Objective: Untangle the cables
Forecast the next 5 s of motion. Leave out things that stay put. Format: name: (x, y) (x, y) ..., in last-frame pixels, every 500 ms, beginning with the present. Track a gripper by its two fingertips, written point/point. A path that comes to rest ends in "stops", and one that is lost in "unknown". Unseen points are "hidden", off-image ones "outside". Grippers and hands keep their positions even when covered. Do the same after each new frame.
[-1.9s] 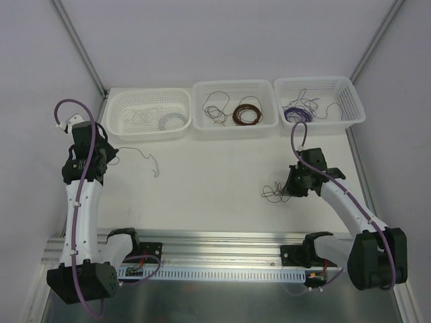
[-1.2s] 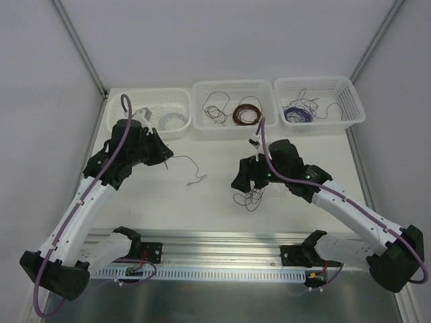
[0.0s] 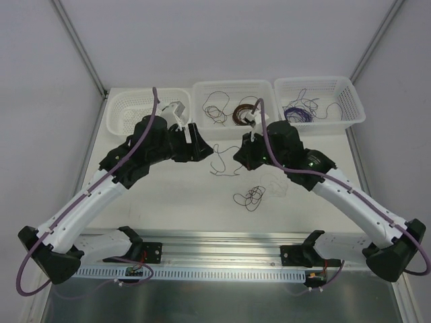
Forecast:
thin purple cable: (224, 161) (303, 108) (331, 89) (323, 104) (321, 108) stops
thin dark brown cable: (250, 199) (250, 199) (250, 199) (250, 199) (250, 199) (250, 199) (250, 199) (250, 199) (243, 201) (233, 196) (227, 181)
robot's left gripper: (197, 150)/(212, 150) (181, 154)/(204, 161) (169, 164)/(192, 173) (172, 166)/(194, 176) (180, 168)/(201, 179) (206, 183)/(225, 197) (243, 187)/(258, 203) (250, 195)/(256, 203) (243, 200)/(243, 201) (237, 194)/(238, 195) (225, 183)/(226, 184)
robot's right gripper: (235, 156)/(235, 156) (312, 104)/(312, 104) (342, 74)/(342, 74) (334, 86)/(352, 90) (314, 101)/(336, 109) (290, 168)/(309, 177) (282, 180)/(301, 190) (279, 182)/(299, 191) (271, 183)/(290, 192) (264, 194)/(280, 199) (270, 197)/(271, 197)

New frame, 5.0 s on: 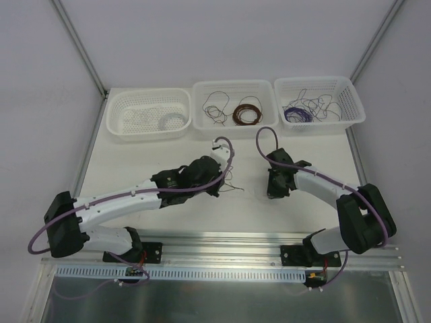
thin dark brown cable: (227, 180) (175, 160) (143, 153) (175, 114) (213, 94) (215, 116) stops
thin white cable: (268, 190) (267, 188) (273, 188) (258, 192) (257, 192) (257, 192) (257, 192) (257, 192) (256, 192) (244, 196) (207, 171)
robot's left gripper: (223, 181)/(224, 181) (170, 158)/(171, 158) (143, 147)/(144, 147) (177, 107)/(177, 107) (212, 83)/(213, 83) (212, 106)/(233, 109) (235, 151)/(256, 162) (241, 186)/(263, 191) (242, 190)/(257, 192) (237, 189)/(238, 189) (200, 158)/(201, 158)
robot's right gripper: (270, 197)/(271, 197) (282, 194)/(282, 194) (285, 190)/(285, 190) (261, 192)/(273, 193) (264, 187)/(285, 187) (271, 187)/(294, 187) (289, 184)/(314, 188) (300, 186)/(325, 192) (299, 188)/(324, 194) (299, 188)/(324, 194) (296, 188)/(321, 194)

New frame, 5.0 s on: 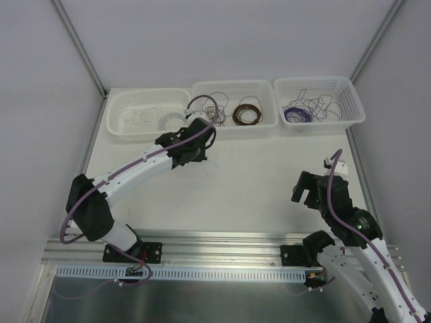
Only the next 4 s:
thin white cable: (204, 168) (150, 122) (131, 116) (139, 119) stops
robot's left gripper: (198, 154)/(198, 154) (150, 105)/(151, 104) (121, 104)/(127, 101) (113, 113)/(135, 103) (99, 120)/(127, 112) (90, 171)/(121, 167) (89, 187)/(118, 181) (97, 186)/(124, 178) unknown
robot's right gripper: (296, 188)/(321, 194) (294, 188)/(318, 193) (292, 189)/(318, 193) (295, 183)/(321, 186) (319, 174)/(349, 179) (347, 189)/(379, 196) (347, 197)/(379, 204) (344, 196)/(375, 203) unknown

